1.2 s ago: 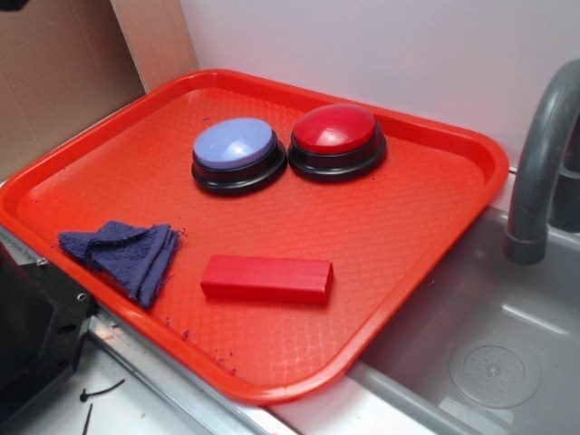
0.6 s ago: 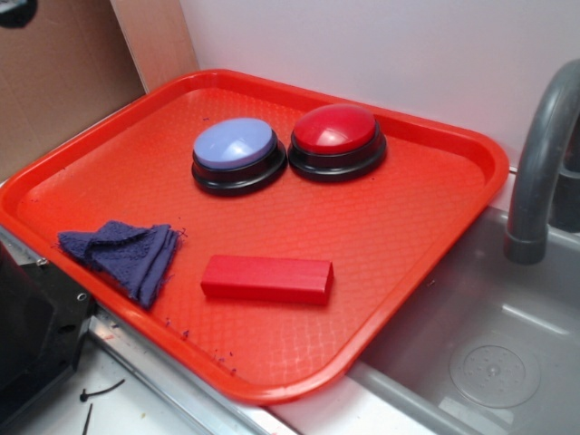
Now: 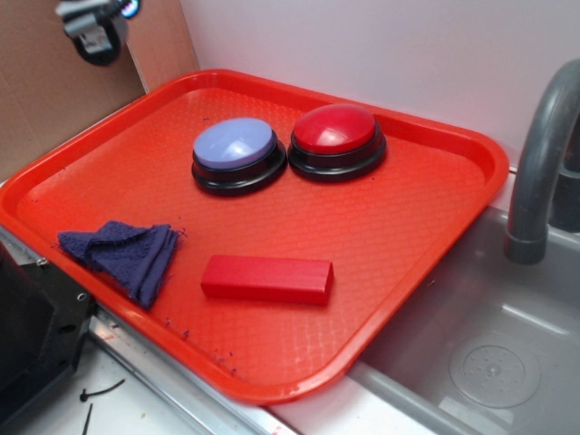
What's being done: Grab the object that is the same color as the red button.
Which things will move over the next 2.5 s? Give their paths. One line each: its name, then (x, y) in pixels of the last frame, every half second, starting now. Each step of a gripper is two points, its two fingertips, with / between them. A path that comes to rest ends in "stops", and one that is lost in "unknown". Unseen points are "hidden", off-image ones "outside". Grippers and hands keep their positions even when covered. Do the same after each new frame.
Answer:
robot's right gripper: (141, 17)/(129, 51) (234, 95)/(212, 142) (297, 180)/(274, 232) (331, 239)/(305, 296) (324, 267)/(296, 320) (333, 277)/(315, 320)

